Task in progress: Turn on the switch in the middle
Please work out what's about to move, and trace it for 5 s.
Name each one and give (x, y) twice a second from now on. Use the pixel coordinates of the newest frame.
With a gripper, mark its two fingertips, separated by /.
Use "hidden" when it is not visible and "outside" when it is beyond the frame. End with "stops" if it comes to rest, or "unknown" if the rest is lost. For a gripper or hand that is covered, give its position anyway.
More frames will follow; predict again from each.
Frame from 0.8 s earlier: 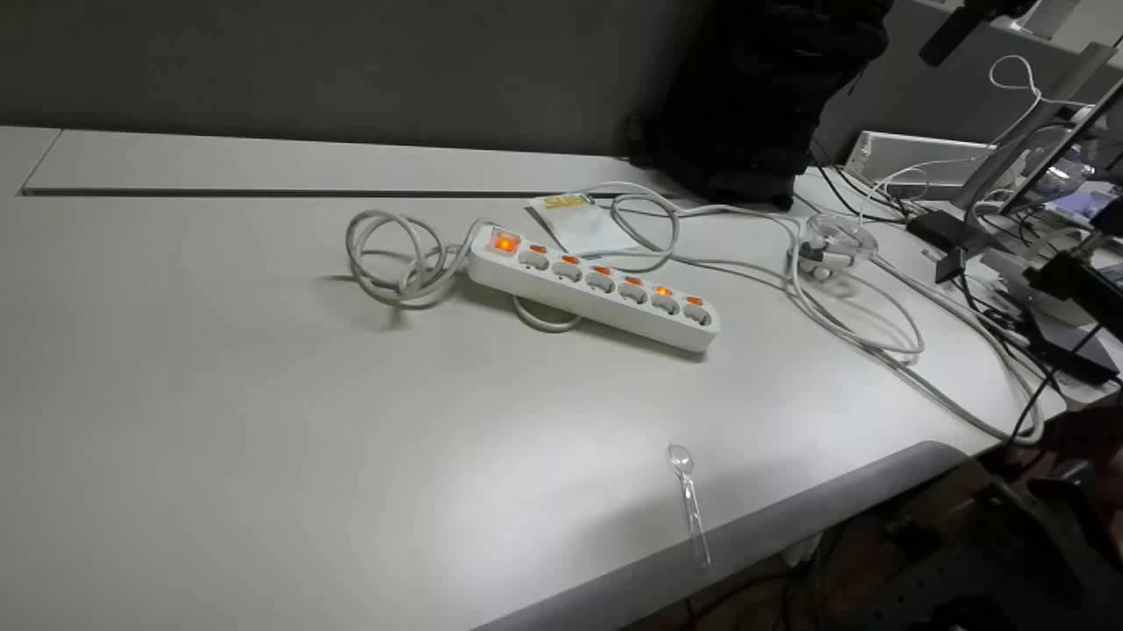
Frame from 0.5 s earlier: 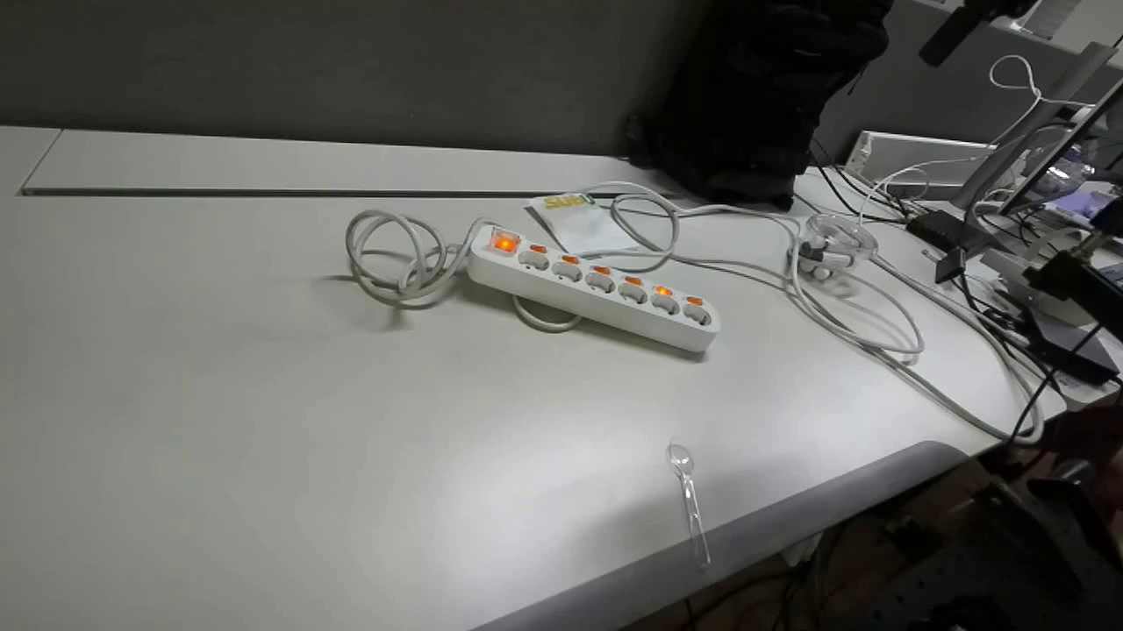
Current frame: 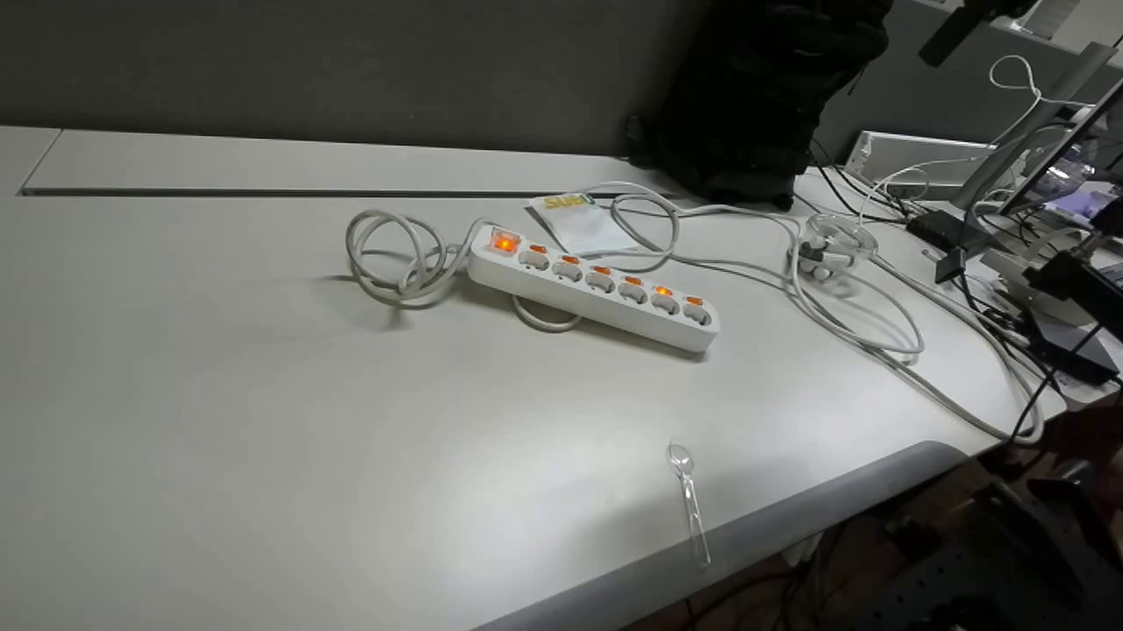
black robot gripper: (928, 60)/(935, 63) (848, 40)/(897, 55) (742, 94)/(803, 106) (681, 150)/(705, 155) (642, 199)/(651, 201) (626, 222)/(633, 224) (614, 241)/(621, 243) (601, 260)/(609, 262) (598, 269)/(605, 271) stops

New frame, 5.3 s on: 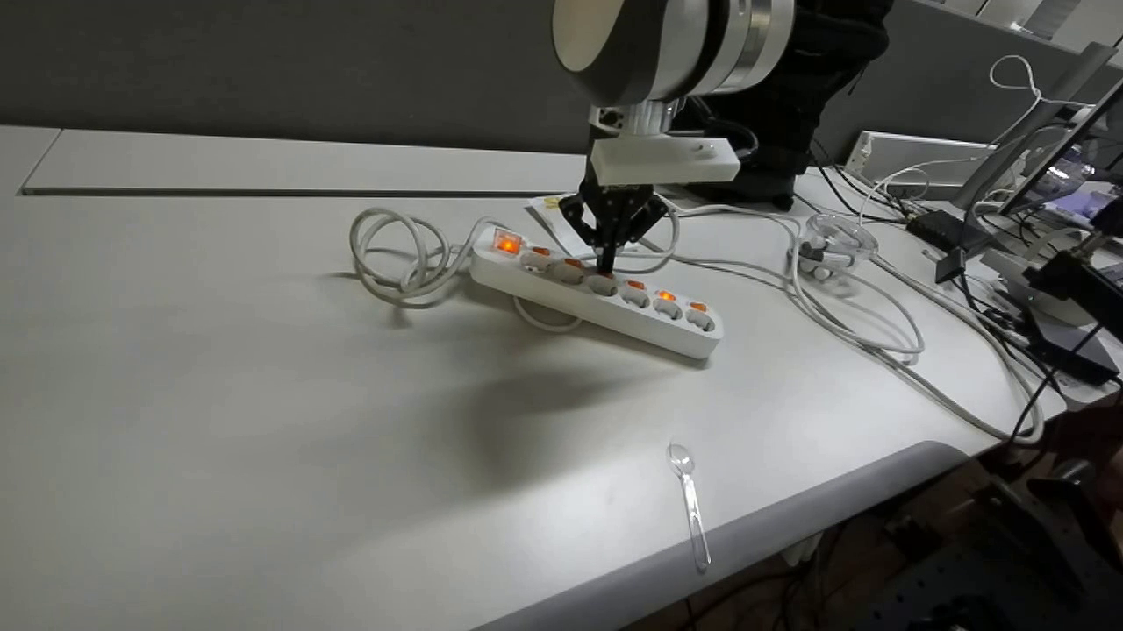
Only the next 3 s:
black robot gripper: (600, 273)/(607, 275) (608, 282)/(615, 283) (616, 287)/(623, 289) (623, 290)/(630, 292) stops

